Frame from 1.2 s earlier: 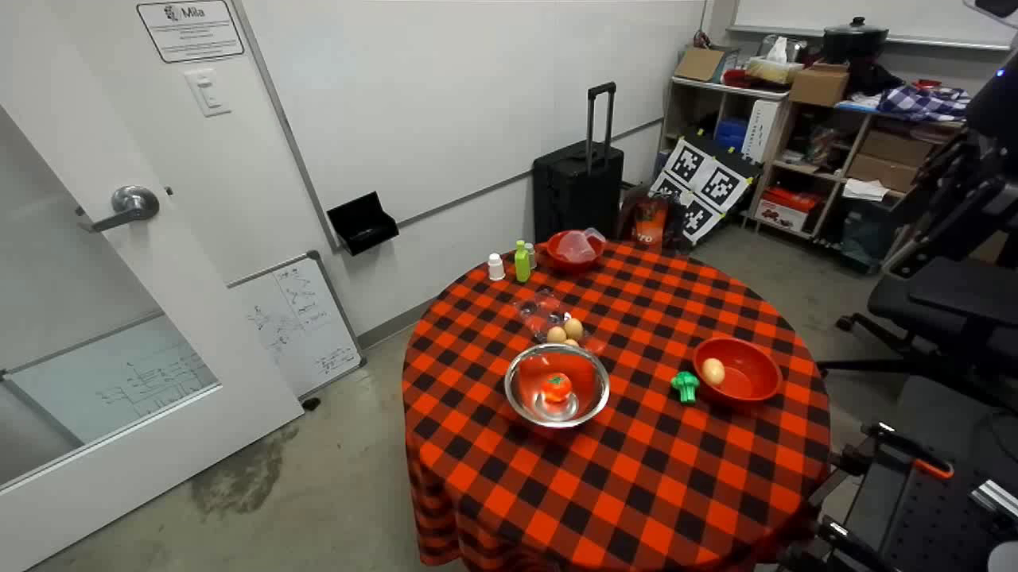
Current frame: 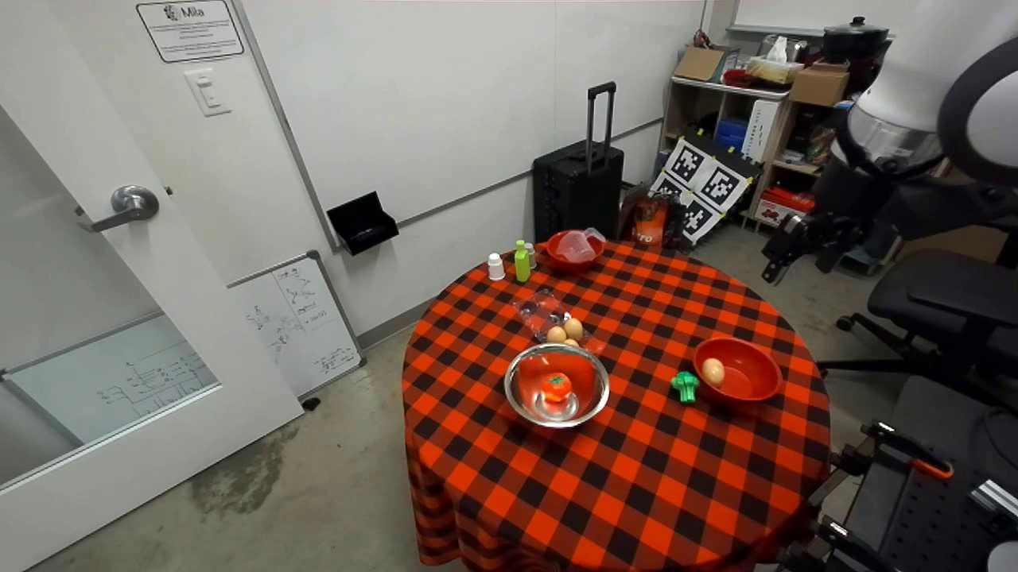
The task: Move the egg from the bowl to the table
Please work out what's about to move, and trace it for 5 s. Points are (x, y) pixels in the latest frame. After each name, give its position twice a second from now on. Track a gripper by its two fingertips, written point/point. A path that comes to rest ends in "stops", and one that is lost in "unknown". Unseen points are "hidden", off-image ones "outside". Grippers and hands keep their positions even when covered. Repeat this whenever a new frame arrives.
gripper: (818, 267)/(768, 279) (789, 288)/(736, 288) (787, 317)/(733, 312) (780, 339)/(727, 330) (775, 363)/(723, 352) (768, 373)/(718, 362) (759, 368)/(711, 359) (748, 366)/(702, 357) (746, 372)/(701, 364) (747, 375)/(702, 367) (744, 379)/(702, 372)

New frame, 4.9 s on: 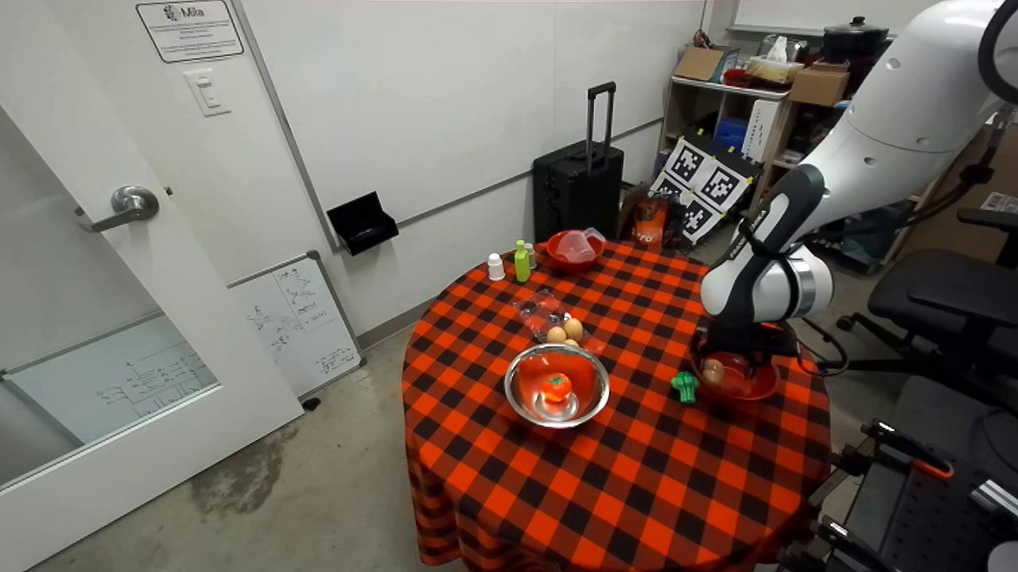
brown egg: (713, 370) (722, 375) (727, 369) (730, 359) (728, 376) (719, 403) (709, 425) (698, 441) (687, 449) (680, 455) (671, 457)
gripper: (744, 377)/(702, 370) (735, 384)/(711, 380) (735, 381)/(712, 377) (740, 363)/(716, 358) (733, 379)/(707, 381) (718, 398)/(697, 411) (706, 419)/(686, 434) (697, 433)/(677, 447) (687, 439)/(667, 453) (687, 449)/(666, 462) (676, 452)/(654, 461)

